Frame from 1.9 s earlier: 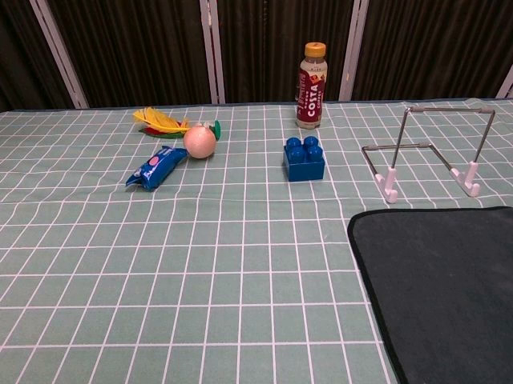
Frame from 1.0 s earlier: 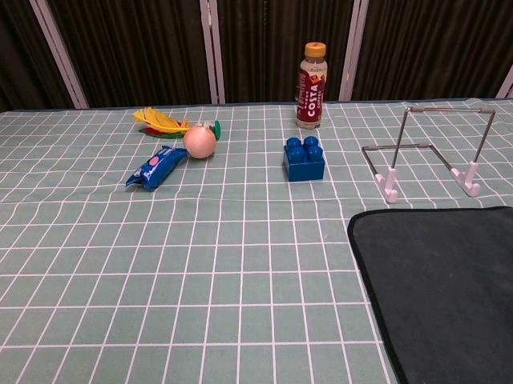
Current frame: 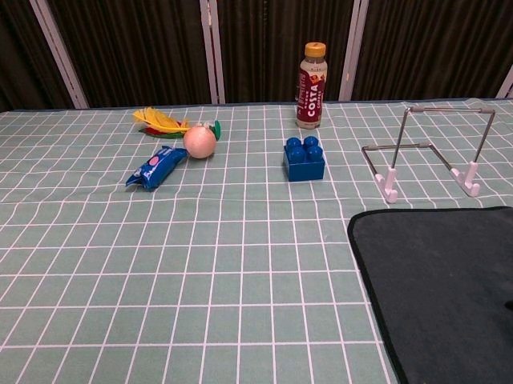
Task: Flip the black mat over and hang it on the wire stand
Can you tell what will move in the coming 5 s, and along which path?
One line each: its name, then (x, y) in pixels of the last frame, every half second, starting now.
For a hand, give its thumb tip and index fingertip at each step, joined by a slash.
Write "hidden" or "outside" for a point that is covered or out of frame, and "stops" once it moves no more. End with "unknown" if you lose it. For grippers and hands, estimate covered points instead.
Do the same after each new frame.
black and blue cloth mat: (459, 294) (459, 294) (459, 294) (460, 297) (452, 283) (447, 267) (445, 253) (444, 243) (445, 246) stops
five-fingered robot hand: outside outside outside (511, 336)/(511, 318) (510, 282)/(491, 262) (489, 245)/(463, 223) (478, 224)/(452, 201) (476, 213)/(451, 190) (477, 222)/(454, 200) (479, 230)/(451, 206) (488, 225)/(451, 178)

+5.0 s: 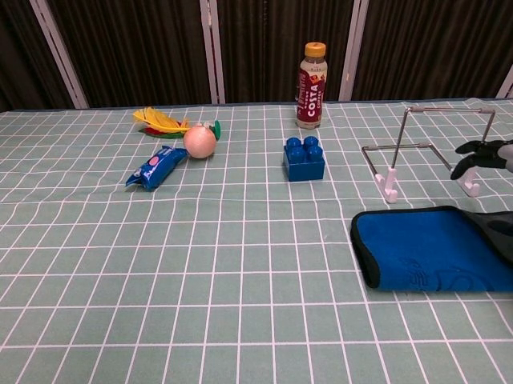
five-fingered robot hand: (488, 225)/(451, 178) (506, 248)/(488, 227) (511, 258)/(505, 249) (511, 258)/(510, 247) outside outside outside (499, 205)/(461, 126) (450, 224)/(382, 177) (423, 249)/(366, 218) (407, 259)/(353, 235)

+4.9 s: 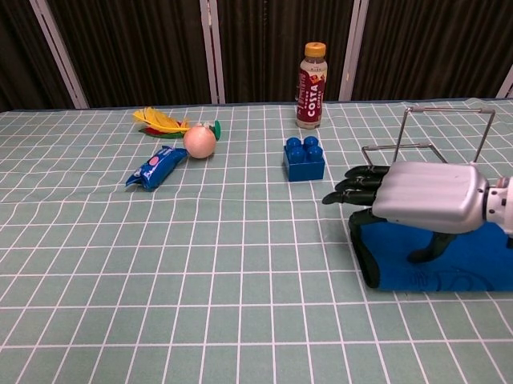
black and blue cloth mat: (446, 249) (447, 250) (448, 251) (449, 251) (450, 251) (454, 251) (460, 244) (462, 220) (451, 158) (458, 109) (481, 116)
five-fingered robot hand: (408, 258)/(354, 232) (402, 263)/(353, 245) (400, 262)/(355, 248) (400, 261)/(360, 250) (402, 261)/(366, 250) (410, 262)/(383, 253) (410, 240)/(390, 227) (430, 168)/(416, 137) (460, 83)/(453, 44) (477, 35)/(473, 0) outside

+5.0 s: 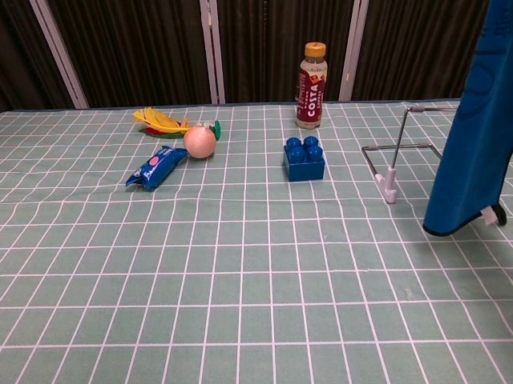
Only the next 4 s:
black and blue cloth mat: (481, 116) (459, 114) (457, 108) (452, 102) (446, 106) (442, 118) (439, 149) stops
five-fingered robot hand: outside (485, 53)/(481, 4) (476, 46)/(472, 2) (460, 39)/(457, 0) (436, 46)/(433, 2) (425, 61)/(422, 22) (423, 79)/(425, 0) (446, 57)/(449, 0) outside

